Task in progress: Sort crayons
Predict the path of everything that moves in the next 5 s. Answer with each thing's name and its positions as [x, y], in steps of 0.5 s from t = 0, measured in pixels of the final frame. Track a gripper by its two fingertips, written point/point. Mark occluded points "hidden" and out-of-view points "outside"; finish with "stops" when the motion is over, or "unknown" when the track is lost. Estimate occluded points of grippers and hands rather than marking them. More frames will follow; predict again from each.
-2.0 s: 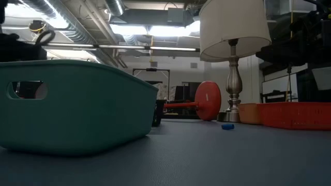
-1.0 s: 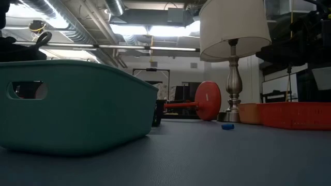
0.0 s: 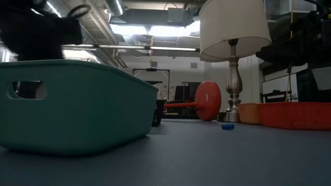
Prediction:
brown crayon: hidden hidden [129, 75] [133, 73] [110, 55] [92, 67] hidden hidden hidden hidden hidden
robot's left gripper: [69, 95]/[69, 95] [102, 89]/[103, 89] [129, 74]/[129, 74] [138, 73]/[138, 72] [117, 54]/[117, 52] [87, 66]/[87, 64] [94, 79]/[95, 68] [113, 50]/[111, 40] [83, 17]/[78, 7] [30, 84]/[25, 82] [5, 112]/outside

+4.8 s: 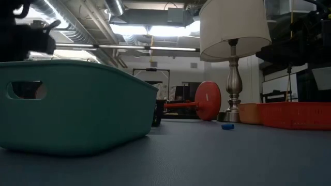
reddish-brown crayon: hidden hidden hidden hidden hidden hidden [97, 30] [98, 49] [98, 72] hidden hidden
robot's left gripper: [19, 99]/[14, 99] outside outside outside [6, 115]/[5, 114] [48, 77]/[47, 76] [82, 40]/[81, 38] [75, 64]/[75, 62] [68, 89]/[67, 87] [76, 93]/[73, 82] [103, 91]/[101, 85]

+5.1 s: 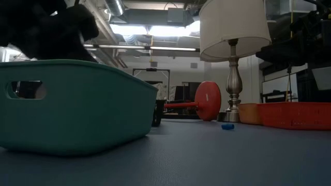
yellow-green crayon: hidden hidden hidden hidden hidden hidden hidden hidden [94, 51] [106, 58] [126, 71]
robot's left gripper: [109, 84]/[107, 78] [83, 72]/[81, 67] outside outside outside outside outside outside [17, 66]/[16, 65] [118, 59]/[118, 59] [138, 78]/[138, 78]

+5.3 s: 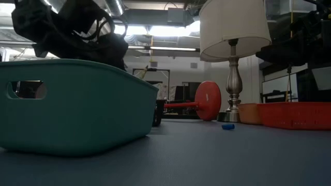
robot's left gripper: [138, 87]/[138, 87] [139, 89]/[140, 88] [130, 80]/[132, 78] [53, 85]/[51, 77] outside outside outside outside outside outside outside

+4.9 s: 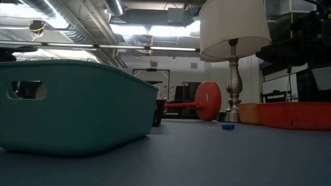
reddish crayon: hidden hidden hidden [42, 39] [70, 25] [96, 36] [102, 59] hidden hidden hidden hidden
robot's left gripper: outside outside outside outside [65, 22]/[65, 21] [96, 47]/[96, 46] [89, 86]/[89, 85] [106, 94]/[104, 85] [125, 69]/[122, 62] [109, 38]/[105, 33] [75, 33]/[71, 29]

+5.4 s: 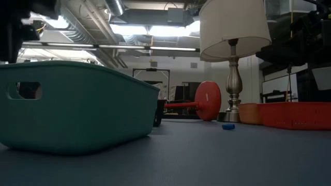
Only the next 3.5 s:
orange-brown crayon: hidden hidden hidden hidden hidden [58, 32] [87, 35] hidden
robot's left gripper: [15, 63]/[9, 59] outside outside outside outside [42, 58]/[42, 57] [115, 16]/[115, 15] [132, 52]/[133, 44]

